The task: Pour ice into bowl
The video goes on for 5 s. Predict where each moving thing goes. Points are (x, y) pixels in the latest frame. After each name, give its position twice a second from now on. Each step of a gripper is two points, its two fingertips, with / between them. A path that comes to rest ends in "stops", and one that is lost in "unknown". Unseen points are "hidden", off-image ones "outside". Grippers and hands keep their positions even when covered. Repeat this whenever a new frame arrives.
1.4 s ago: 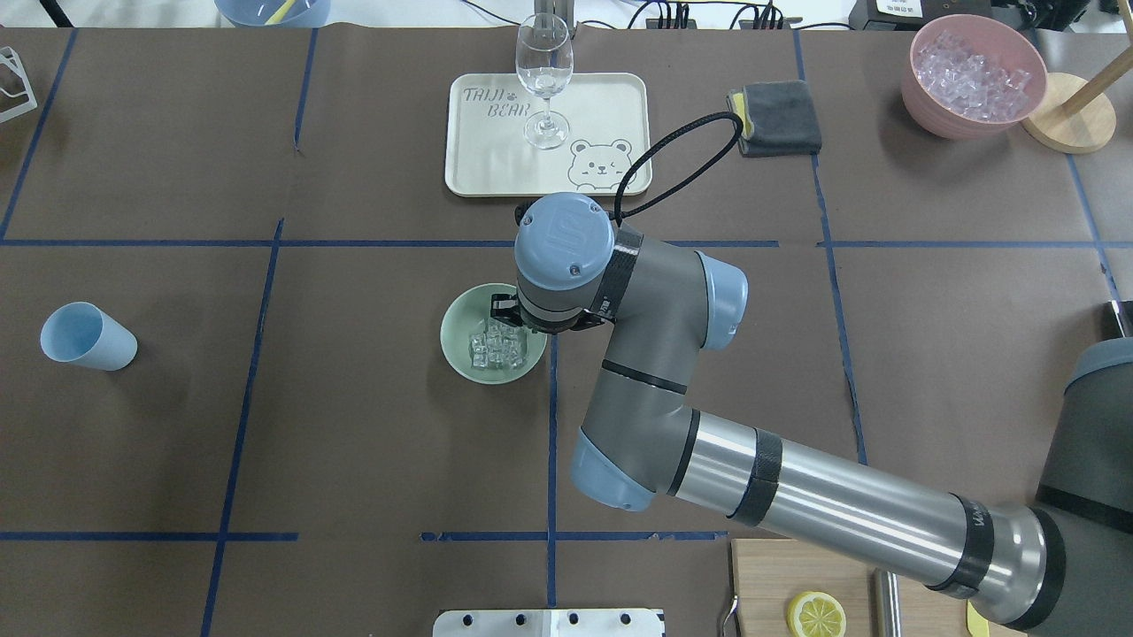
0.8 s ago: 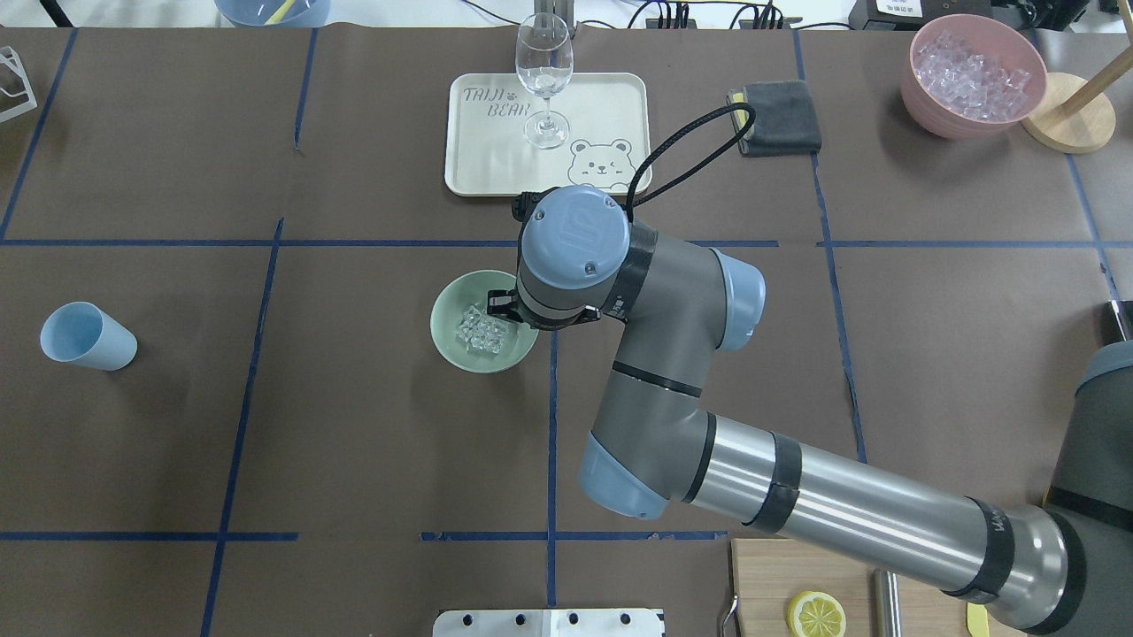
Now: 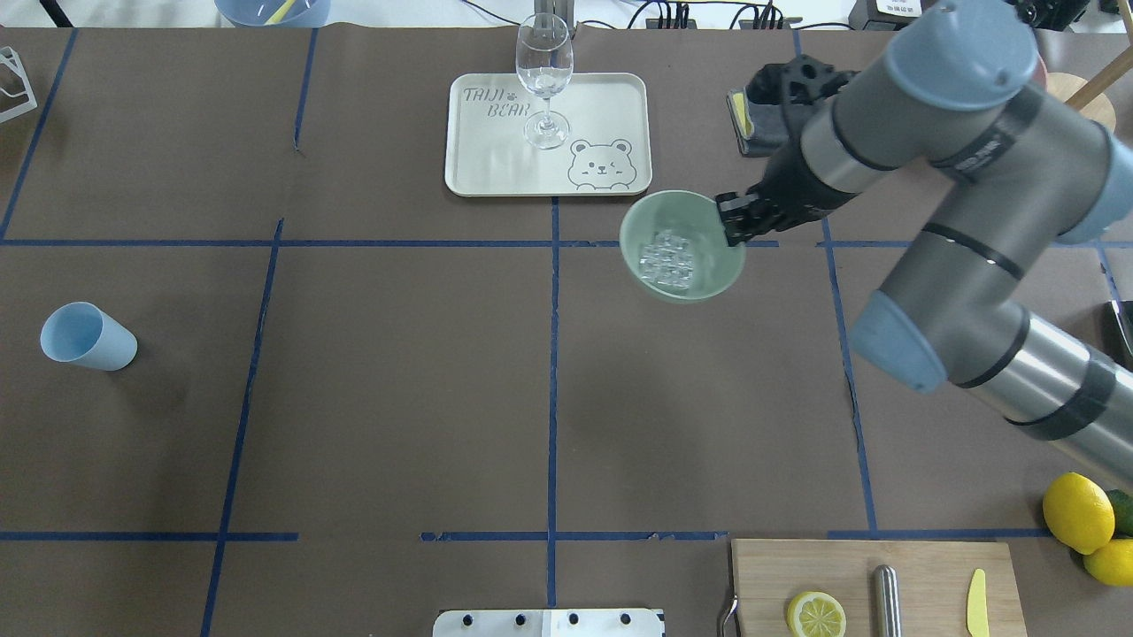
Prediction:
green bowl with ice: (682, 246) (837, 288) (885, 310) (921, 331) (942, 343) stops
robot's right gripper: (722, 241)/(726, 240) (875, 274)/(878, 273) (960, 317)/(962, 316) (975, 332)/(977, 331) (976, 324)/(1004, 317) (1061, 287)/(1115, 273) outside outside outside outside outside

